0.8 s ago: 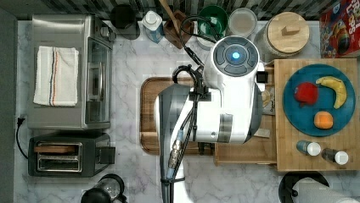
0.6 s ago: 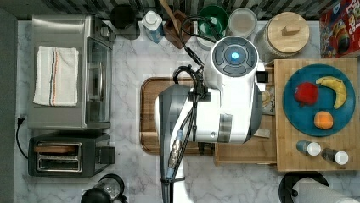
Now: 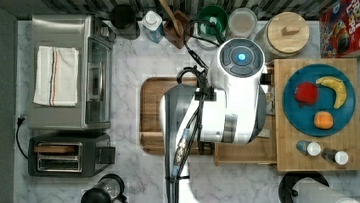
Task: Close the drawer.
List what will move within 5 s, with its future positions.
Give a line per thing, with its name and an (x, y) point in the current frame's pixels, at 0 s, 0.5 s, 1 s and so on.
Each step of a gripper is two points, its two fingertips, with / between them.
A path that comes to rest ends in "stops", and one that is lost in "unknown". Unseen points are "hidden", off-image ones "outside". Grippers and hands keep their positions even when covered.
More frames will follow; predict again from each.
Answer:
wooden drawer with black handle: (245, 116) (245, 116) (245, 116) (245, 116) (245, 116) (250, 116) (258, 116) (272, 116) (292, 116) (303, 116) (303, 116)
bag of potato chips: (254, 99) (254, 99) (254, 99) (254, 99) (254, 99) (258, 99) (266, 99) (276, 99) hidden hidden hidden
pale wrapped snack bar: (254, 132) (254, 132) (254, 132) (254, 132) (254, 132) (258, 132) (265, 132) (276, 132) hidden hidden hidden
gripper: (222, 99)/(212, 90) (217, 96)/(193, 80) (184, 93)/(166, 87) (166, 102)/(161, 101) (177, 113)/(172, 113) (193, 117)/(189, 117) (212, 116)/(208, 116) (224, 111)/(220, 112) (248, 107)/(244, 108) (258, 106)/(254, 107) (258, 106)/(254, 107)

